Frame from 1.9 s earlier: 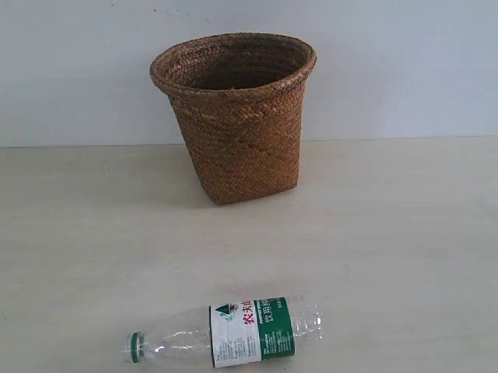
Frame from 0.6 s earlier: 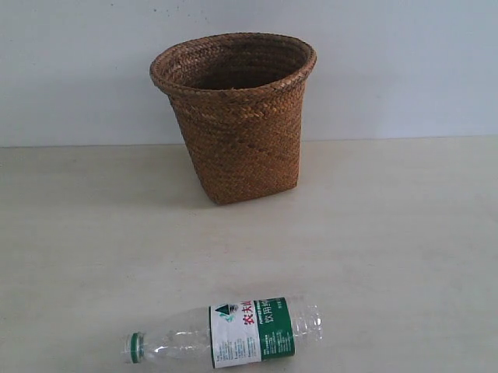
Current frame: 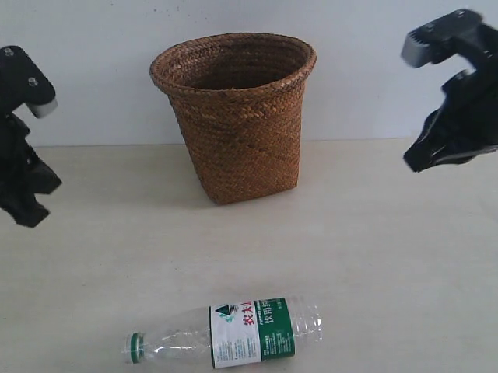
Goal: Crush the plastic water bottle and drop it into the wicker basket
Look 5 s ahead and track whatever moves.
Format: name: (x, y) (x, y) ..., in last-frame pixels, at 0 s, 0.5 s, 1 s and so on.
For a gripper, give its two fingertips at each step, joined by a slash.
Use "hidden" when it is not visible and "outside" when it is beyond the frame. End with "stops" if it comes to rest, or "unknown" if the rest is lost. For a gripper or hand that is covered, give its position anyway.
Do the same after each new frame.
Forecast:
robot's left gripper: (53, 186)/(54, 189) (100, 243)/(100, 247) (123, 274)/(113, 336) (149, 319)/outside (149, 320)/outside (150, 322)/(142, 370) (149, 332)/(144, 362) (148, 331)/(145, 361) (148, 332)/(144, 362) (148, 335)/(145, 365) (151, 336)/(148, 366)
robot's right gripper: (405, 170)/(405, 170) (324, 233)/(324, 232) (293, 271)/(294, 271) (285, 272)/(285, 271) (275, 276)/(276, 276) (270, 284)/(271, 284) (253, 281)/(253, 281) (212, 301)/(213, 301) (211, 314)/(211, 313) (218, 332)/(218, 332) (228, 325)/(228, 325)

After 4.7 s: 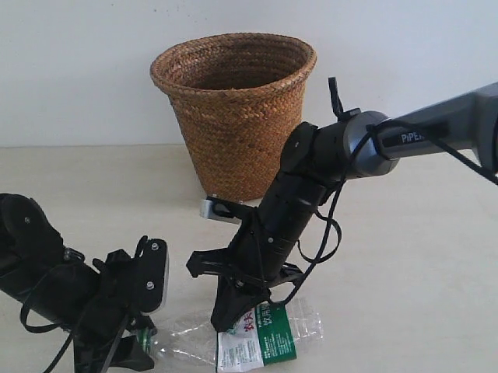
clear plastic water bottle: (230, 336) (229, 332) (228, 327) (228, 327) (227, 332) (226, 333) (224, 332) (223, 332) (226, 318) (246, 240) (255, 132)
robot's left gripper: (150, 335)/(147, 365) (151, 332)/(148, 362) (150, 330)/(148, 359) (150, 330)/(148, 359) (150, 330)/(148, 359) (150, 330)/(147, 360) (150, 327)/(147, 356) (149, 327)/(146, 357) (149, 321)/(147, 350) (161, 274)/(162, 304) (164, 58)/(177, 82)
robot's right gripper: (226, 333)/(226, 333) (233, 306)/(233, 305) (231, 289)/(232, 289) (244, 302)/(244, 302) (249, 334)/(249, 334) (245, 326)/(245, 326) (219, 313)/(219, 313) (218, 348)/(218, 348) (245, 264)/(246, 264) (466, 209)/(466, 209) (463, 232)/(463, 232)

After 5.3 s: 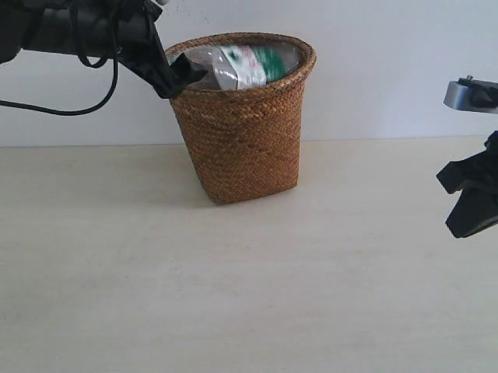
clear plastic water bottle: (232, 68) (244, 87) hidden hidden hidden hidden hidden hidden hidden hidden hidden
robot's left gripper: (164, 16)/(203, 71) (173, 33)/(176, 37) (64, 91)/(67, 93) outside outside outside outside outside outside outside outside
robot's right gripper: (449, 235)/(449, 235) (451, 212)/(452, 212) outside outside outside outside outside outside stops

